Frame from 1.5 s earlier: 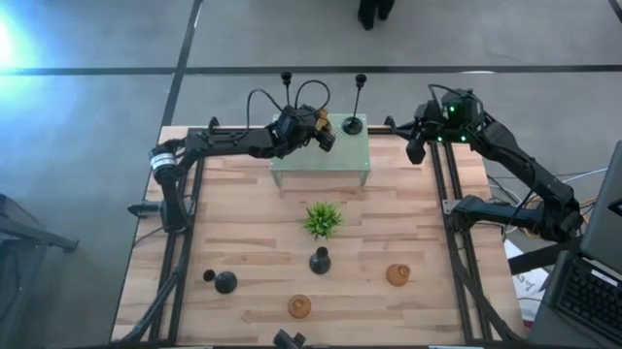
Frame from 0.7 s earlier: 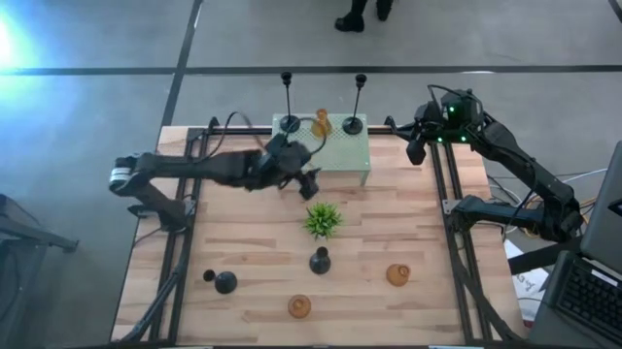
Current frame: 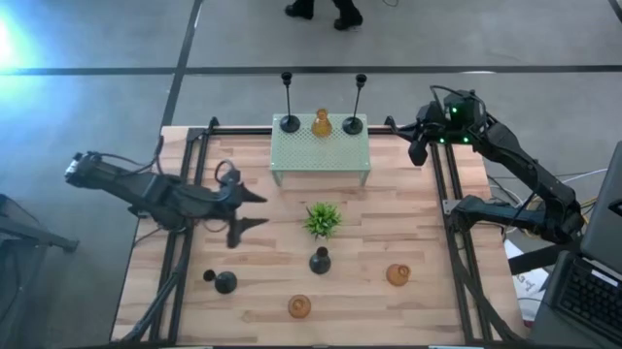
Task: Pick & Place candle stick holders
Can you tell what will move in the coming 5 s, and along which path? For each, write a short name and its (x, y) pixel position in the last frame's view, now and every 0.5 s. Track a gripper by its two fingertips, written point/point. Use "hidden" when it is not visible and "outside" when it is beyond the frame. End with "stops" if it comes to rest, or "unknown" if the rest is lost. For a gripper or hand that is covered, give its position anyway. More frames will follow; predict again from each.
amber glass vase: (398, 274) (398, 274) (398, 274) (398, 274) (398, 274) (398, 274) (398, 274) (396, 271) (391, 264) (387, 257) (383, 252)
robot's left gripper: (266, 201)/(267, 219) (247, 220)/(247, 236) (247, 233)/(246, 248) (252, 225)/(253, 240) (253, 214)/(255, 229) (256, 202)/(260, 219) stops
robot's right gripper: (396, 133)/(397, 131) (396, 135)/(397, 133) (397, 162)/(397, 161) (393, 193)/(393, 193) (390, 224)/(390, 224) (410, 246)/(410, 246) (427, 272)/(427, 272) (428, 293)/(428, 293) (409, 284)/(409, 284) (397, 264)/(397, 264) (388, 250)/(390, 248)

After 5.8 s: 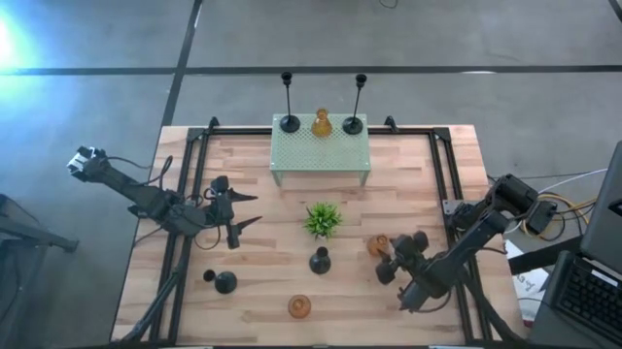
amber glass vase: (378, 245) (379, 245) (379, 240) (380, 216) (373, 180) (347, 156) (338, 144) (336, 141) stops
robot's right gripper: (377, 249)/(388, 241) (372, 241)/(380, 235) (374, 239)/(379, 235) (376, 210)/(381, 205) (367, 176)/(372, 170) (340, 153)/(344, 147) (330, 140)/(333, 134) (330, 137)/(333, 131) stops

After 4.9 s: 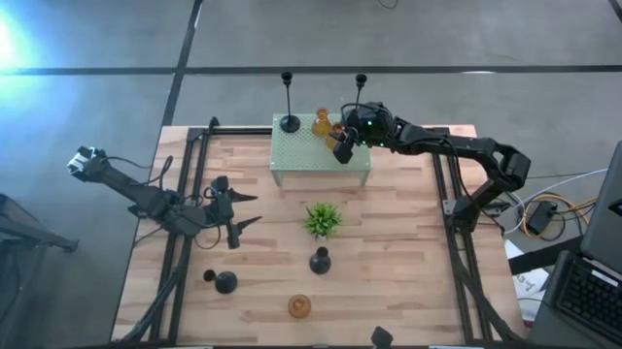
robot's left gripper: (257, 198)/(261, 215) (257, 198)/(261, 215) (257, 198)/(261, 215) (257, 198)/(261, 215) (257, 198)/(261, 215) (258, 201)/(261, 218) (260, 208)/(261, 226) (259, 217)/(258, 235) (264, 238)/(258, 255) (277, 268)/(268, 280) (292, 280)/(285, 291)
robot's right gripper: (330, 133)/(333, 127) (326, 133)/(329, 127) (326, 134)/(331, 127) (329, 135)/(334, 127) (333, 137)/(337, 131) (350, 148)/(353, 143) (369, 195)/(369, 194) (386, 203)/(386, 203) (394, 205)/(394, 205) (395, 204)/(395, 204) (399, 200)/(399, 200)

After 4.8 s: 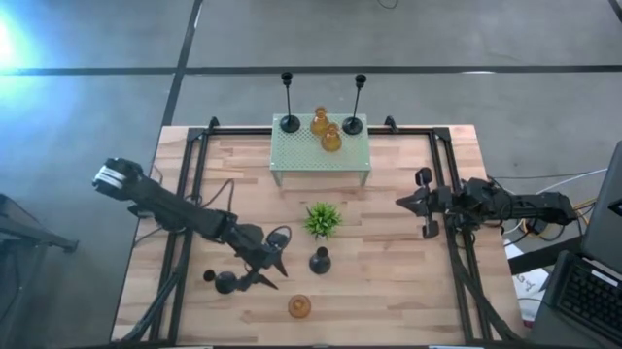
amber glass vase: (299, 306) (299, 306) (300, 307) (303, 307) (301, 308) (289, 303) (288, 249) (289, 165) (300, 144) (306, 139) (307, 138)
robot's left gripper: (287, 278)/(278, 289) (296, 289)/(288, 300) (302, 298)/(292, 311) (309, 304)/(298, 316) (314, 311)/(304, 322) (301, 316)/(295, 322) (300, 228)/(300, 238) (293, 150)/(297, 156) (305, 131)/(309, 137) (309, 127)/(314, 132) (310, 125)/(315, 131)

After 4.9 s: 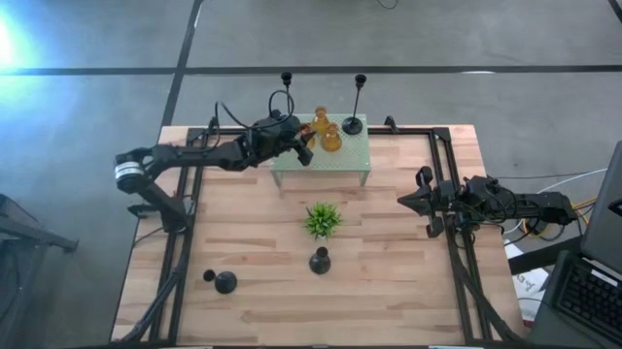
robot's left gripper: (310, 125)/(314, 131) (312, 126)/(316, 131) (312, 126)/(317, 131) (313, 126)/(317, 131) (314, 127)/(318, 132) (315, 127)/(319, 132) (313, 125)/(321, 135) (312, 124)/(322, 137) (308, 125)/(318, 138) (305, 127)/(314, 142) (295, 137)/(302, 152)

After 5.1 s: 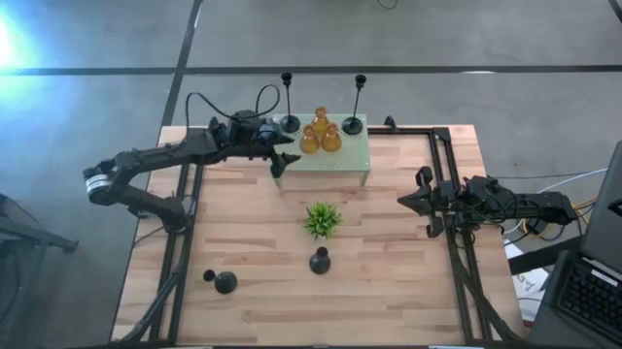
robot's left gripper: (293, 142)/(300, 156) (281, 193)/(275, 208) (243, 223)/(244, 240) (204, 240)/(212, 254) (214, 226)/(222, 242) (242, 196)/(249, 216) (243, 219)/(244, 235) (232, 240)/(226, 255) (222, 255)/(212, 269) (219, 260)/(209, 274) (221, 267)/(212, 281)

